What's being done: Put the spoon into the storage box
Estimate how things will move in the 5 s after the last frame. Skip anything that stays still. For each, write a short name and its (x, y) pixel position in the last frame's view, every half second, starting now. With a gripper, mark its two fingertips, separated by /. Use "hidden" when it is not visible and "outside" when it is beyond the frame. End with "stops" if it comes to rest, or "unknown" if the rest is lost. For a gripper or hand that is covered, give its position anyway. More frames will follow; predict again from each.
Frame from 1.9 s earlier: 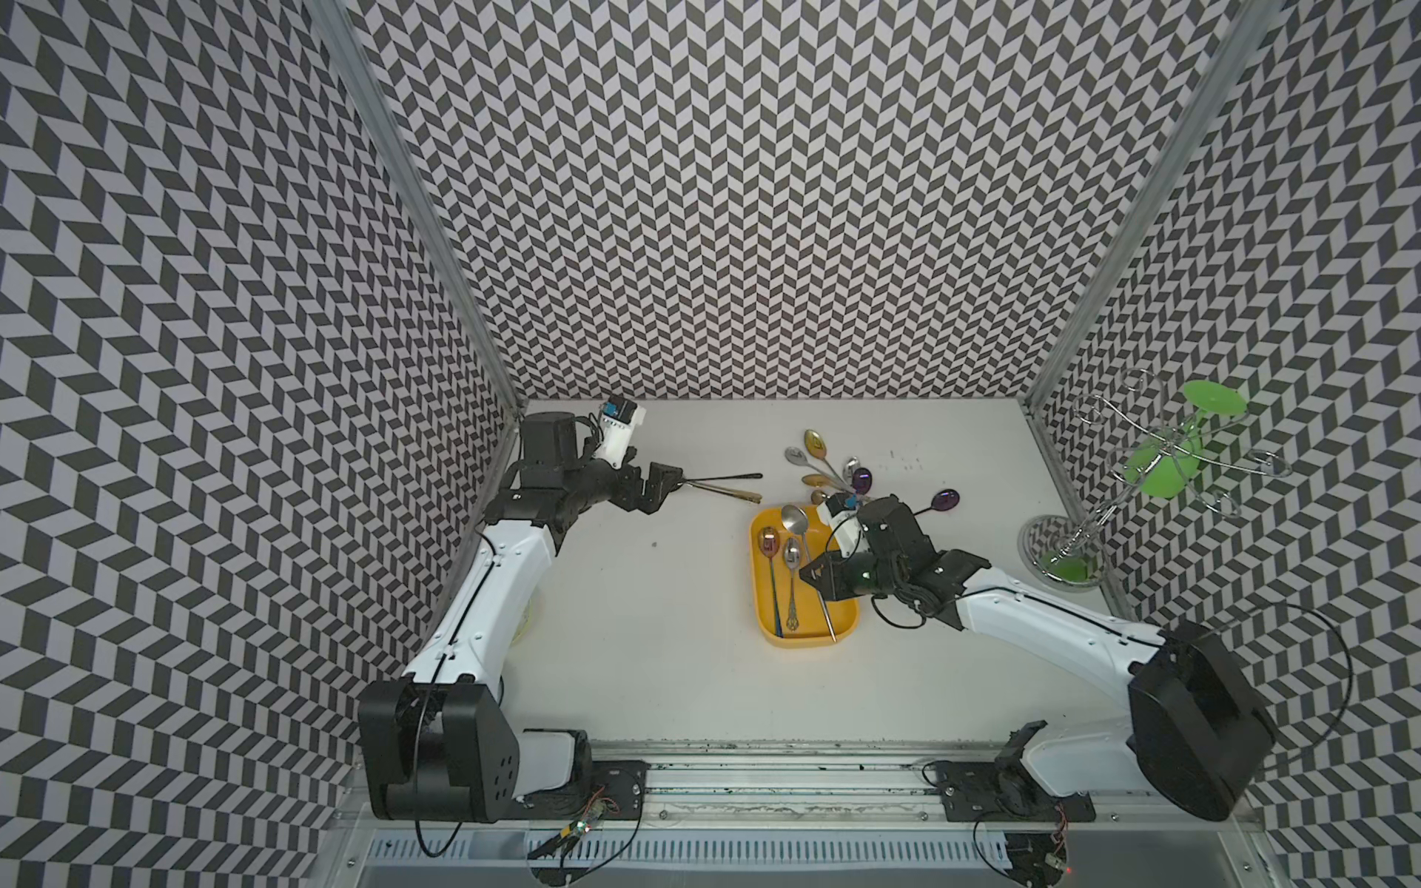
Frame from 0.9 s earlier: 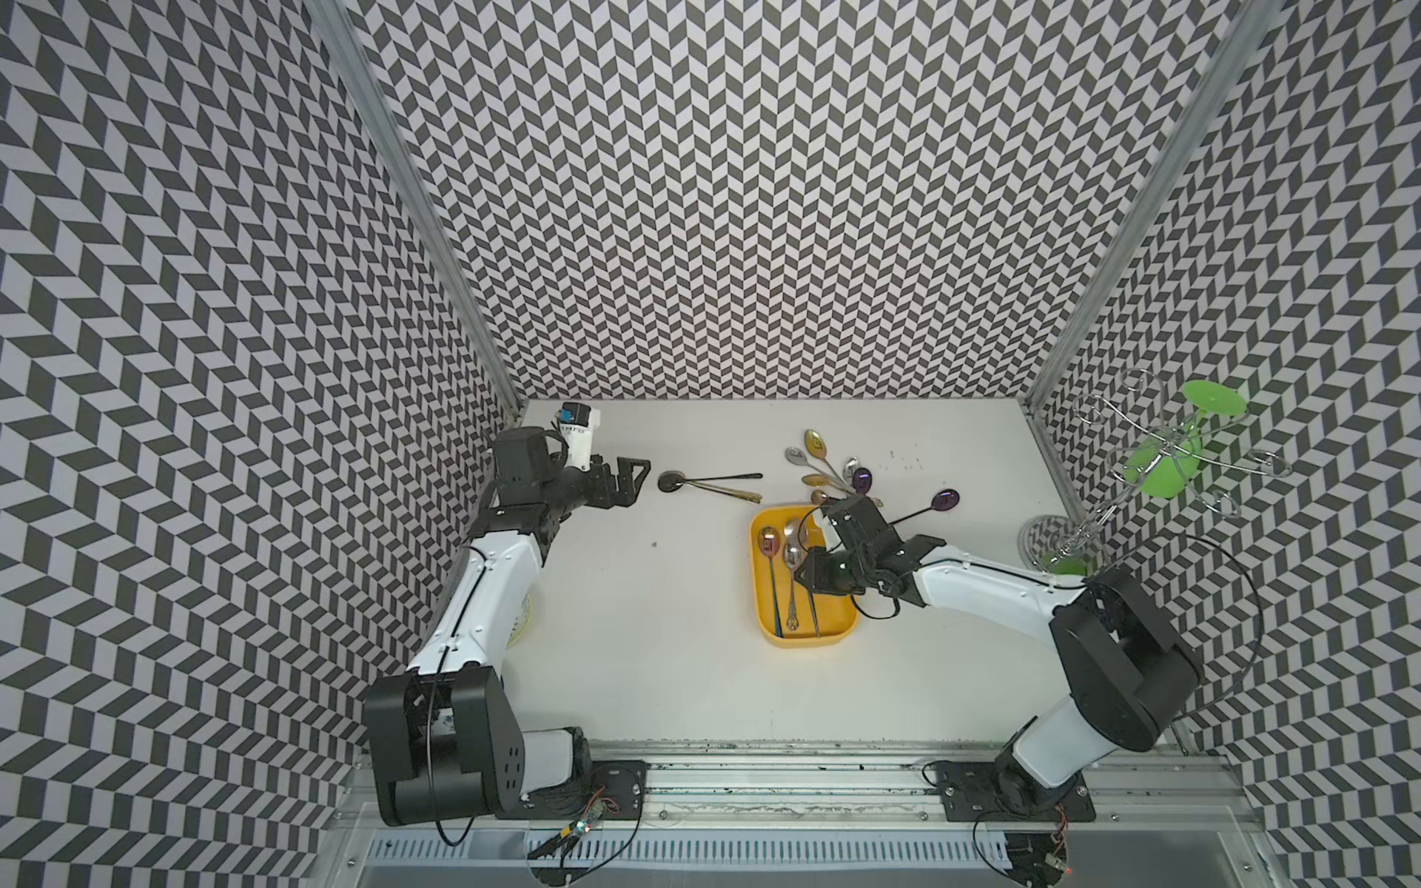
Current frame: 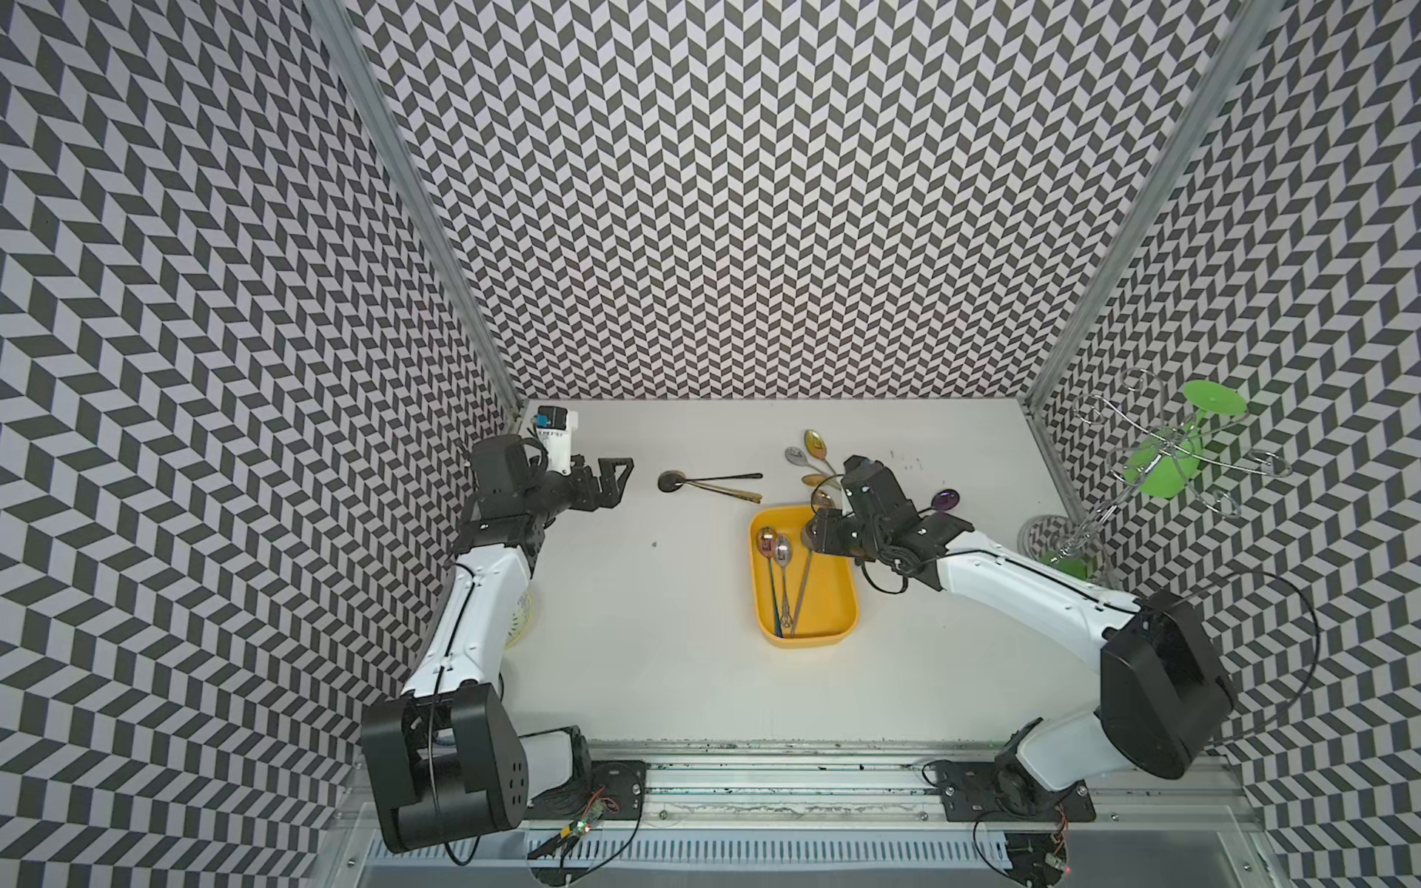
purple spoon: (859, 508) (859, 508) (859, 508) (859, 508) (859, 508) (859, 508) (859, 508) (859, 508) (874, 514) (893, 515) (901, 509)
robot's right gripper: (795, 575)/(809, 576) (806, 530)/(830, 533) (840, 497)/(875, 503) (871, 469)/(926, 483) (863, 468)/(915, 474) (851, 503)/(891, 501) (858, 505)/(879, 505) (856, 514)/(872, 515) (873, 509)/(874, 510) (893, 513)/(894, 513) (905, 498)/(907, 498)

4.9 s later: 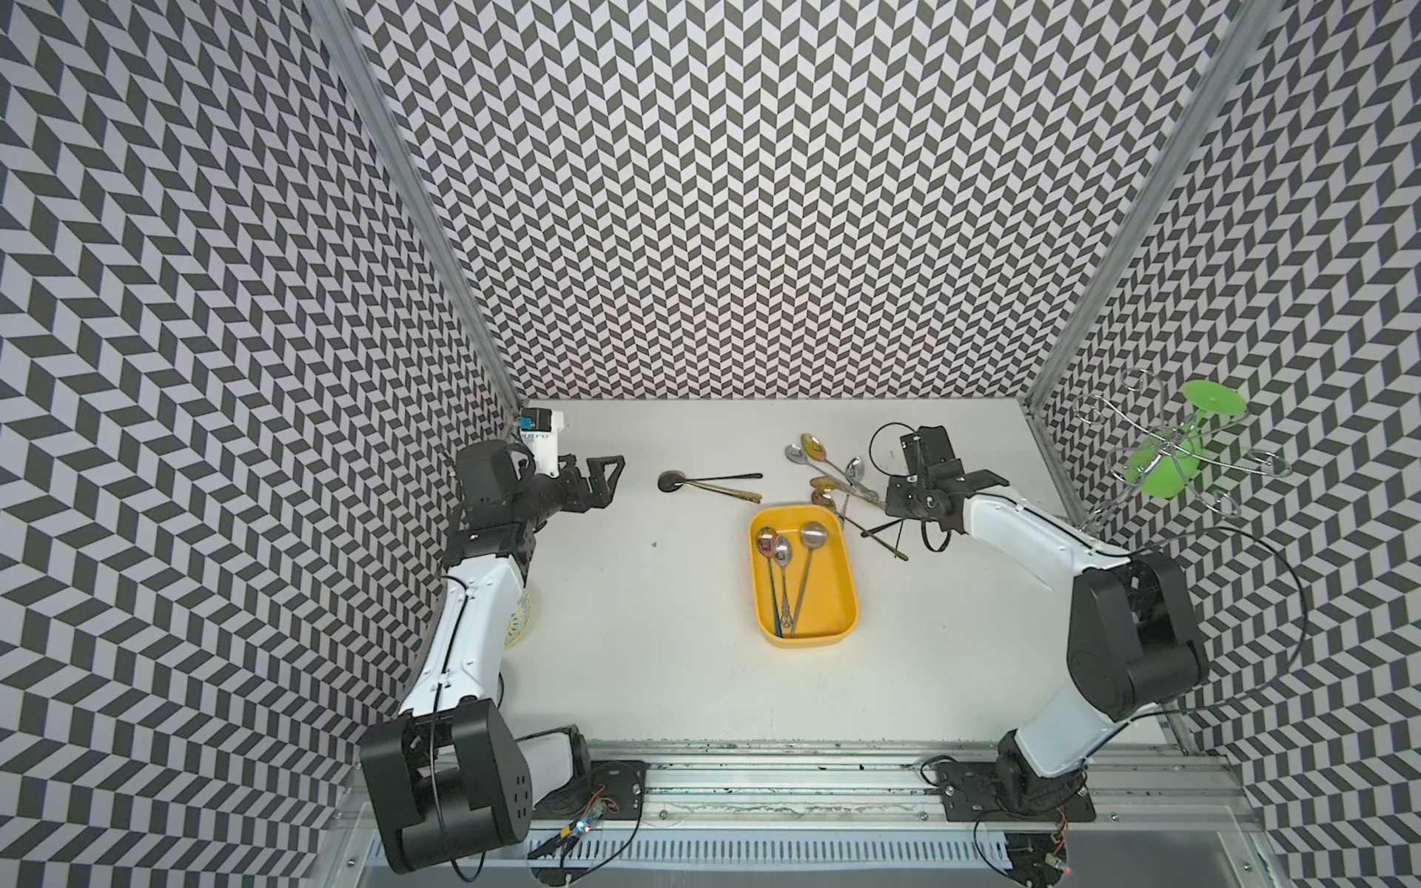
purple spoon: (906, 506) (879, 519) (835, 549) (812, 571) stops
robot's left gripper: (574, 458)/(621, 460) (576, 458)/(622, 460) (576, 458)/(622, 460) (576, 458)/(622, 460) (579, 455)/(626, 460) (631, 426)/(676, 449) (672, 417)/(702, 451) (709, 427)/(723, 468) (722, 436)/(730, 472) (724, 456)/(732, 482) (725, 464)/(731, 482)
robot's right gripper: (905, 498)/(906, 499) (876, 503)/(877, 503) (827, 534)/(829, 534) (809, 564)/(810, 564) (795, 568)/(817, 563) (834, 520)/(866, 516) (879, 521)/(926, 511) (892, 529)/(948, 515) (897, 525)/(960, 512) stops

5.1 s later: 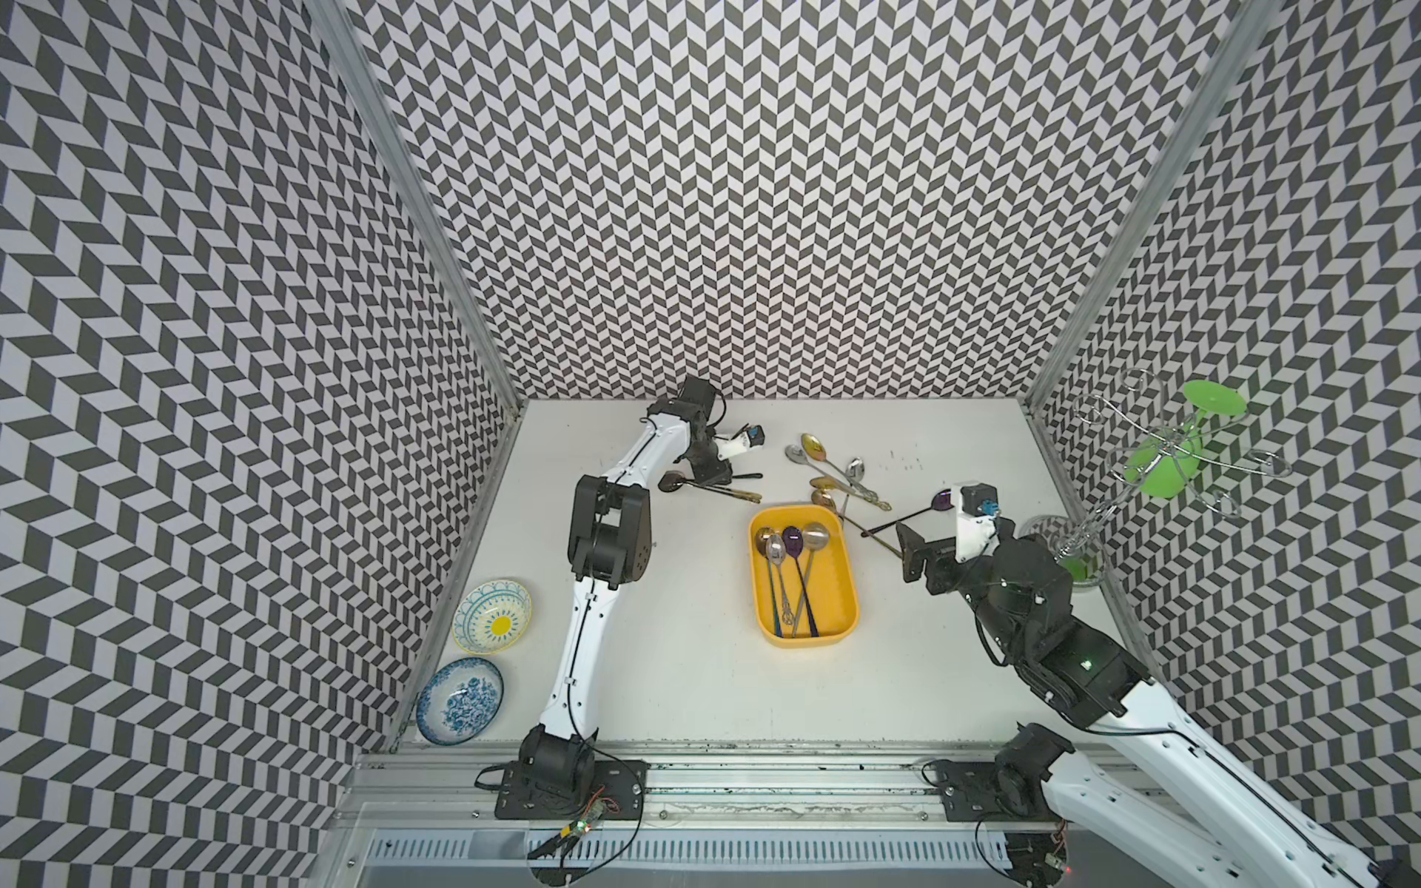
black spoon: (704, 480) (711, 464) (718, 449) (731, 449) (763, 506) (780, 554) (785, 573) stops
robot's left gripper: (725, 466)/(730, 481) (728, 475)/(728, 476) (728, 447)/(729, 448) (757, 445)/(757, 447) (792, 507)/(791, 509) (800, 559)/(798, 560) (796, 576)/(794, 577) (828, 558)/(775, 585) (830, 465)/(810, 526) (727, 386)/(767, 436) (632, 444)/(682, 461)
robot's right gripper: (897, 525)/(961, 511) (897, 525)/(961, 511) (899, 524)/(962, 510) (902, 523)/(966, 510) (906, 521)/(971, 510) (907, 520)/(973, 509) (907, 520)/(973, 509) (903, 522)/(968, 511) (876, 504)/(937, 500) (849, 493)/(904, 492) (836, 520)/(884, 513)

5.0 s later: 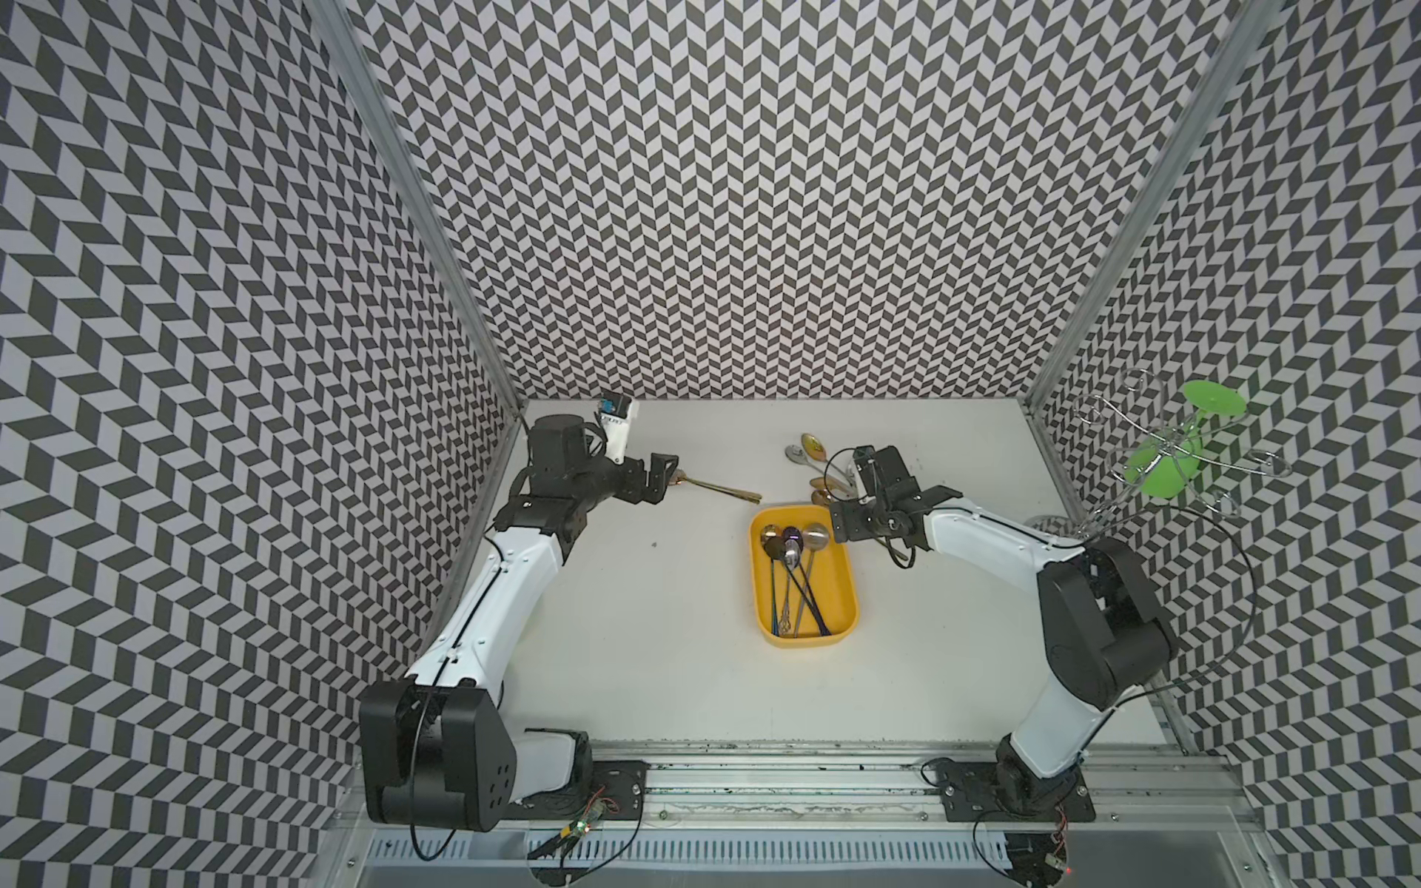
copper spoon: (855, 524) (855, 524) (855, 524) (855, 524) (855, 524) (857, 522) (857, 528) (860, 522) (833, 536) (805, 563) (802, 575)
robot's left gripper: (627, 445)/(677, 460) (587, 442)/(637, 446) (576, 441)/(625, 442) (564, 442)/(614, 441) (559, 443)/(609, 441) stops
robot's right gripper: (835, 520)/(882, 513) (835, 510)/(877, 502) (861, 490)/(902, 488) (853, 522)/(888, 518) (847, 526)/(875, 521) (845, 521)/(860, 518) (853, 527)/(855, 526) (864, 530)/(866, 530) (819, 518)/(820, 518) (803, 565)/(805, 565) (792, 530)/(809, 530)

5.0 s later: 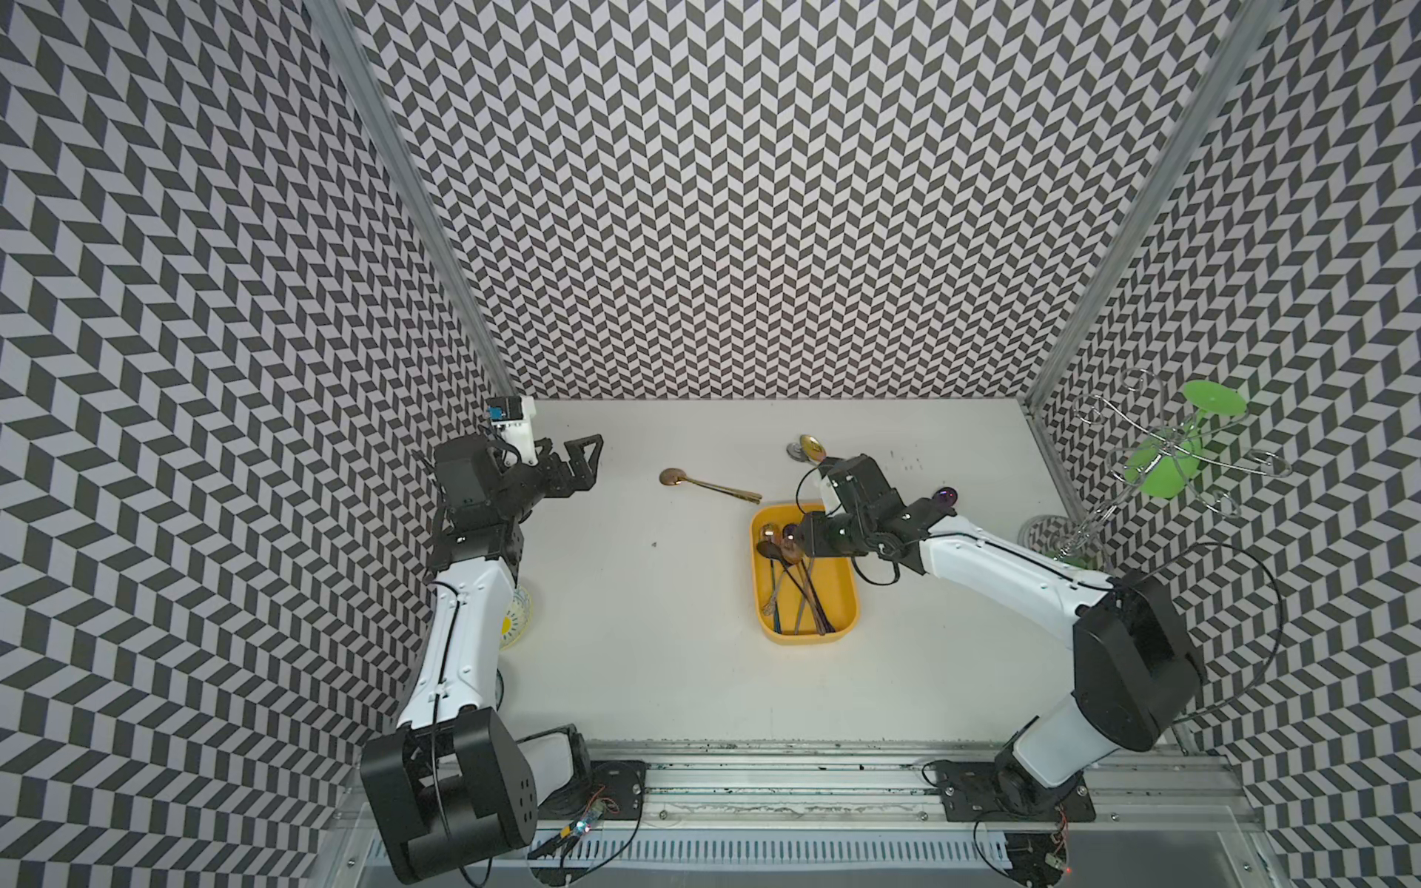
robot's right gripper: (793, 538)/(809, 538) (823, 453)/(843, 453) (798, 553)/(819, 548) (810, 610)/(827, 606) (804, 612)/(806, 611) (794, 604)/(803, 605) (798, 502)/(822, 501) (808, 446)/(836, 443) (812, 458)/(839, 455) (813, 468)/(839, 466) (821, 484)/(849, 481)

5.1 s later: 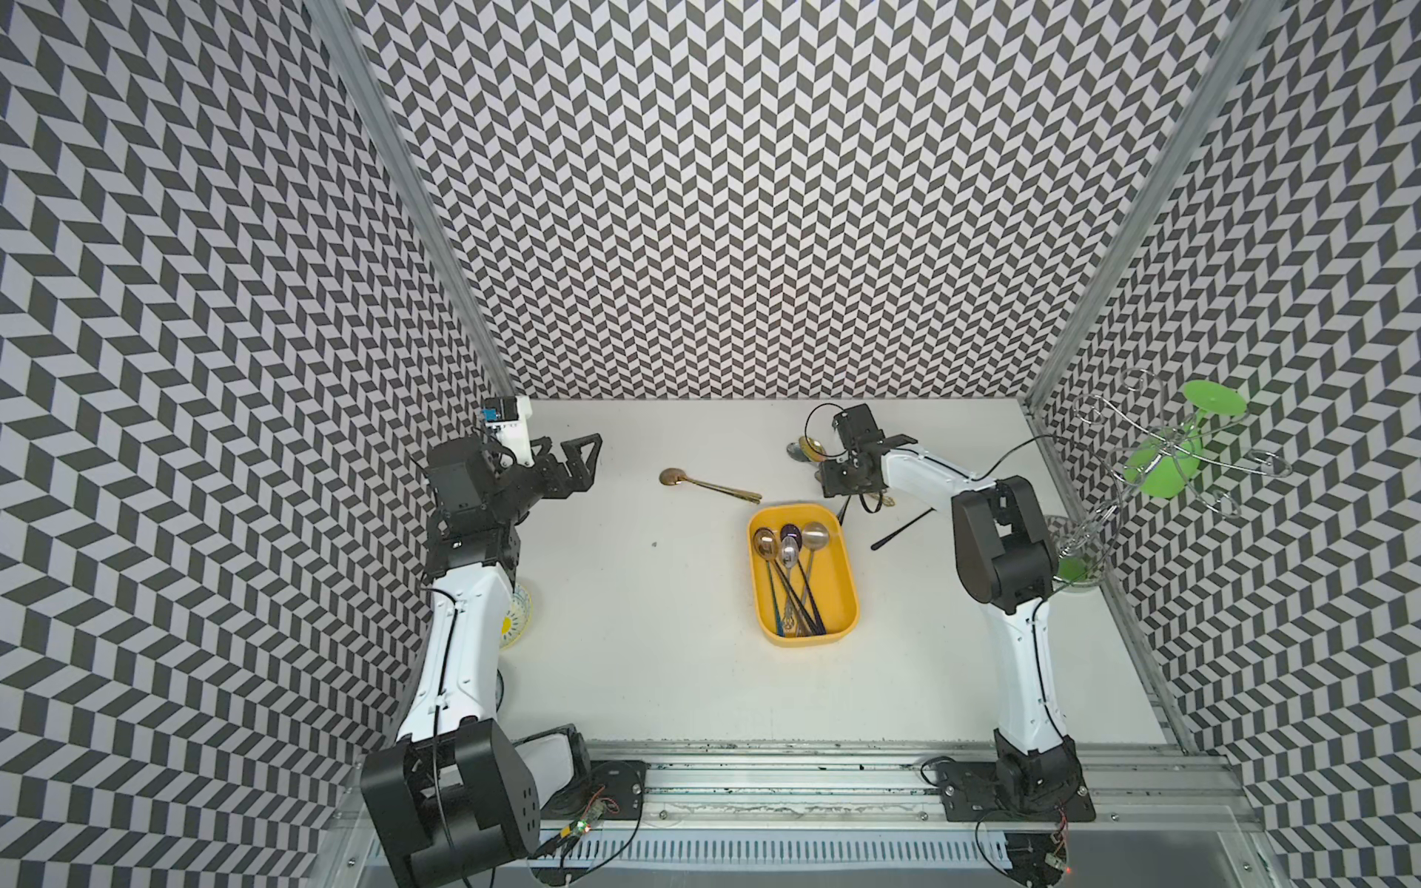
small gold spoon: (853, 486) (850, 491) (853, 511) (857, 511) (839, 537) (827, 575) stops
robot's left gripper: (551, 440)/(599, 438) (550, 440)/(599, 438) (550, 440)/(599, 438) (550, 440)/(598, 438) (554, 445)/(601, 441) (582, 452)/(626, 449) (633, 464)/(675, 464) (657, 470)/(699, 467) (672, 402)/(713, 418) (705, 421)/(721, 458) (704, 447)/(702, 482)
robot's right gripper: (822, 485)/(849, 482) (841, 499)/(851, 497) (850, 511)/(852, 511) (856, 509)/(857, 509) (836, 537)/(838, 537) (821, 557)/(826, 558) (821, 540)/(846, 542) (855, 519)/(895, 517) (892, 529)/(953, 517) (904, 528)/(968, 518) (907, 527)/(971, 517)

